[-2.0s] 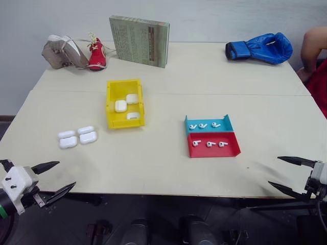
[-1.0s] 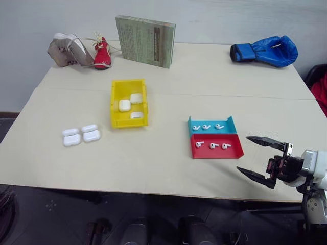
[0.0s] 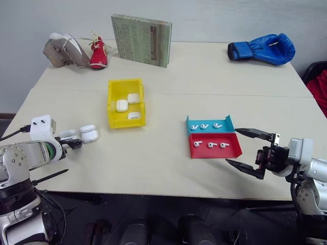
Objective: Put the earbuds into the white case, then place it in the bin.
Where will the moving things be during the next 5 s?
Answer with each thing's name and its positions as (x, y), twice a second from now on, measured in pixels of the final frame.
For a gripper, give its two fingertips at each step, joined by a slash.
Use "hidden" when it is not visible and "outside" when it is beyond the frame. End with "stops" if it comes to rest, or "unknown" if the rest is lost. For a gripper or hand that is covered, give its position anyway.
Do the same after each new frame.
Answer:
white earbud charging case: (68, 138) (73, 135) (75, 134) (76, 134) (72, 136) (94, 115) (160, 137) (168, 151) (169, 153) stops
white earbud: (217, 126) (221, 127) (223, 128) (222, 127) (221, 127) (221, 127) (220, 126) (218, 126) (221, 126) stops
left gripper: (61, 140)/(81, 142) (64, 138)/(83, 138) (69, 137)/(87, 136) (69, 137)/(87, 135) (65, 139)/(82, 137) (89, 117)/(107, 124) (155, 131)/(169, 154) (164, 141)/(176, 168) (165, 144)/(177, 169) stops
right gripper: (234, 129)/(225, 159) (231, 126)/(221, 156) (228, 124)/(218, 154) (228, 127)/(217, 156) (228, 130)/(217, 158) (251, 144)/(237, 171) (275, 160)/(262, 186) (266, 154)/(256, 177) (247, 147)/(242, 165) (228, 140)/(227, 153) (228, 142)/(226, 153)

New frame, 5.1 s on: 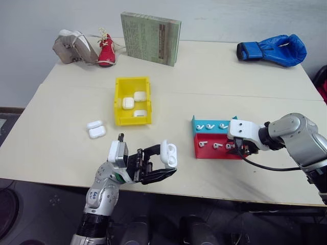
white earbud charging case: (169, 155) (168, 154) (168, 154) (168, 154) (167, 141) (167, 131) (169, 128) (170, 128) (169, 131) (167, 133) (164, 136)
white earbud: (230, 146) (229, 146) (228, 146) (227, 145) (215, 122) (203, 104) (186, 111) (177, 116) (176, 121) (172, 126) (168, 131)
left gripper: (165, 145)/(177, 169) (164, 145)/(176, 169) (163, 145)/(176, 169) (163, 145)/(176, 169) (162, 134)/(175, 158) (161, 126)/(175, 149) (164, 123)/(178, 146) (165, 123)/(179, 146) (164, 125)/(178, 149) (162, 128)/(175, 150) (160, 130)/(172, 152)
right gripper: (228, 142)/(226, 153) (227, 142)/(226, 151) (226, 142)/(225, 150) (226, 142)/(225, 149) (213, 117)/(211, 126) (199, 98)/(196, 108) (183, 103)/(180, 115) (175, 108)/(172, 120) (181, 111)/(178, 126) (195, 109)/(190, 132) (208, 107)/(203, 139)

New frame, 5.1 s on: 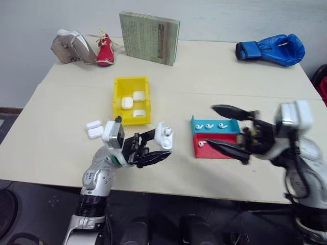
white earbud: (222, 126) (223, 126) (222, 126) (221, 125) (212, 125) stops
right gripper: (211, 107)/(205, 140) (229, 117)/(223, 142) (225, 114)/(222, 133) (221, 111)/(221, 125) (216, 119)/(217, 127) (215, 119)/(214, 125) (212, 121)/(210, 126) stops

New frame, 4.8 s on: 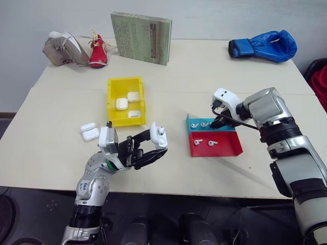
white earbud charging case: (158, 136) (158, 136) (161, 129) (162, 122) (165, 121) (166, 121) (166, 120) (167, 119) (169, 130) (186, 136) (183, 137)
white earbud: (161, 131) (161, 131) (164, 124) (165, 118) (168, 117) (168, 116) (169, 115) (171, 114) (172, 126) hidden hidden
white earbud: (211, 125) (212, 125) (205, 103) (192, 93) (177, 110) (172, 117) (171, 120) (172, 123) (173, 134) (194, 141) (190, 141)
left gripper: (155, 130)/(168, 149) (155, 130)/(168, 149) (157, 123)/(170, 143) (158, 118)/(171, 136) (161, 117)/(174, 135) (161, 116)/(175, 134) (162, 116)/(176, 134) (162, 115)/(176, 133) (167, 124)/(175, 142) (184, 126)/(191, 149) (182, 127)/(188, 149)
right gripper: (211, 122)/(209, 127) (212, 122)/(211, 128) (204, 97)/(202, 105) (192, 85)/(188, 94) (176, 103)/(173, 112) (171, 110)/(168, 119) (172, 113)/(170, 126) (175, 116)/(175, 135) (217, 128)/(216, 141) (176, 122)/(176, 126) (199, 132)/(199, 135)

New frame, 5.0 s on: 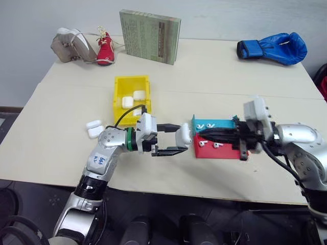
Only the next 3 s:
white earbud charging case: (183, 137) (173, 135) (183, 141) (170, 128) (120, 77) (129, 93) (136, 105)
left gripper: (182, 127)/(188, 149) (171, 128)/(179, 148) (183, 132)/(188, 154) (167, 119)/(176, 139) (113, 77)/(130, 80) (102, 97)/(117, 108) (90, 112)/(102, 131)
right gripper: (199, 132)/(199, 135) (207, 124)/(207, 128) (174, 138)/(174, 141) (206, 138)/(205, 143) (252, 109)/(229, 133) (248, 124)/(232, 151) (250, 136)/(239, 164)

